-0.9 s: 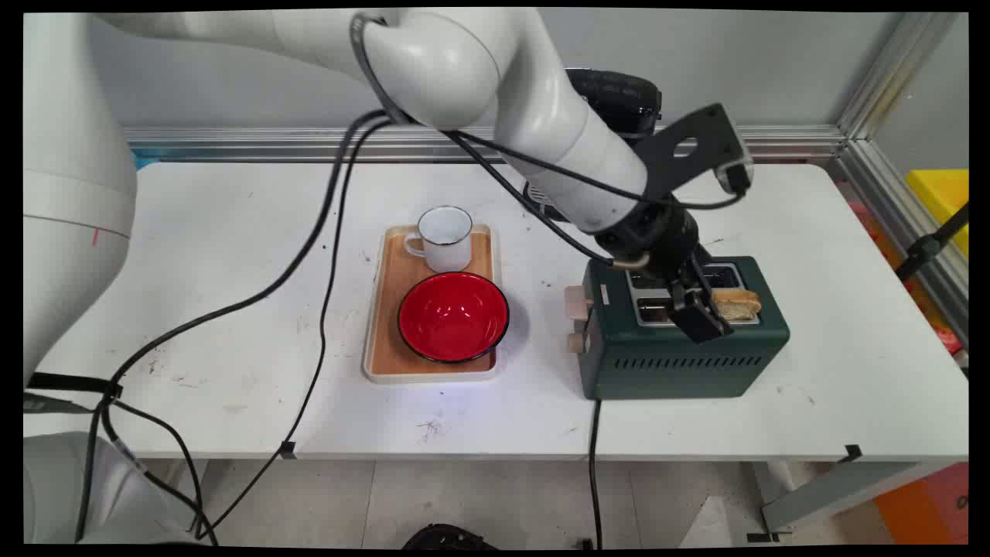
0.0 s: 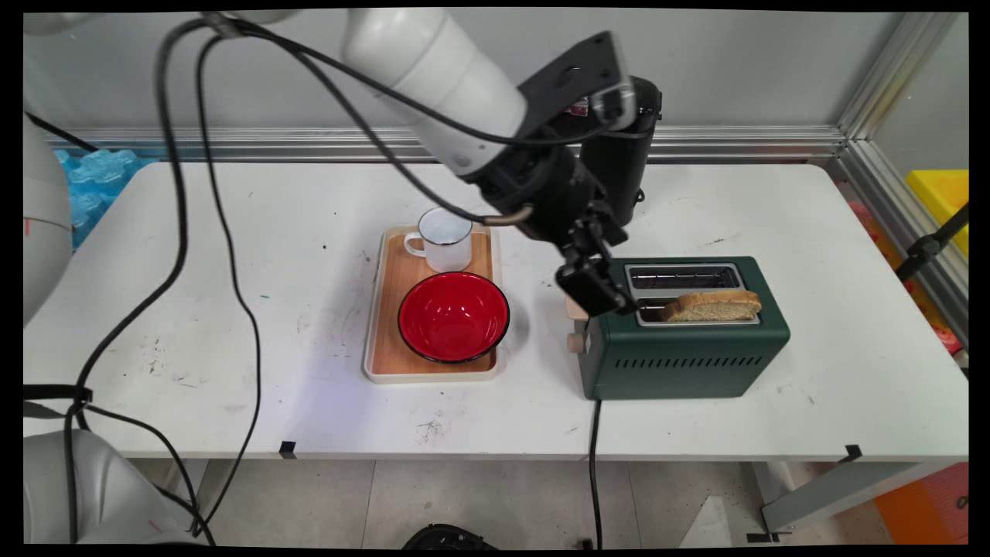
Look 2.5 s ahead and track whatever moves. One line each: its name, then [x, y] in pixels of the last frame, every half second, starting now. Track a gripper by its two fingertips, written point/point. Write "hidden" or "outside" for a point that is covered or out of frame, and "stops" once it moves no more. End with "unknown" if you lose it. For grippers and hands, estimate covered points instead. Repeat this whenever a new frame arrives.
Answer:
robot gripper: [625, 313]/[633, 305] [582, 298]/[590, 290] [571, 292]/[577, 285] [580, 298]/[585, 290] [584, 305]/[589, 297] [584, 311]/[589, 304]

